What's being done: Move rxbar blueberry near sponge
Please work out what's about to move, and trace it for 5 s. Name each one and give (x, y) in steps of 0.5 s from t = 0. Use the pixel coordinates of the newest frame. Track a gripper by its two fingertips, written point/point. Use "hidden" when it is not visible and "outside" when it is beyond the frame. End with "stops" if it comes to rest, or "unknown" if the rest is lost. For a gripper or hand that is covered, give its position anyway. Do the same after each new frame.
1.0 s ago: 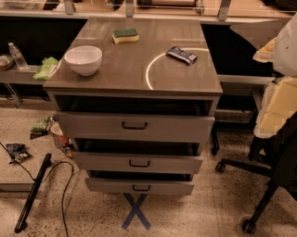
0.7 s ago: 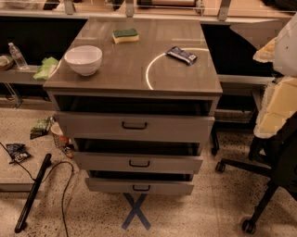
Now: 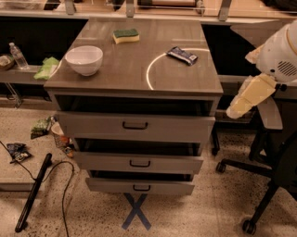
blue rxbar snack bar: (182, 56) (182, 56) (182, 56) (182, 56) (182, 56) (182, 56) (182, 56) (182, 56) (182, 56) (179, 52) (170, 40)
robot gripper with yellow fingers: (230, 115)/(246, 58) (221, 101)/(248, 54) (218, 95)/(248, 50) (210, 87)/(241, 46) (195, 70)/(224, 41) (180, 64)/(204, 43) (172, 54)/(193, 39) (172, 58)/(192, 44) (172, 61)/(185, 49) (171, 55)/(178, 47) (165, 41)/(171, 35)

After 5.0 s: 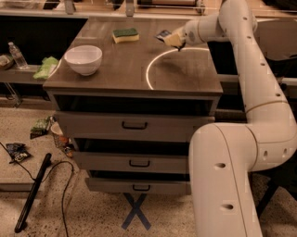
blue rxbar snack bar: (170, 40) (158, 23) (153, 24) (148, 27) (144, 33) (139, 37) (135, 36) (130, 38) (129, 38) (133, 50) (132, 49)
robot gripper with yellow fingers: (165, 41)/(171, 35) (152, 24)/(158, 18) (147, 25)/(153, 18) (143, 28)/(149, 21) (138, 34)/(144, 28) (133, 38)/(139, 32) (128, 37)/(134, 31) (124, 39)/(130, 33) (123, 39)/(129, 33) (121, 39)/(138, 29) (129, 35)/(148, 23)

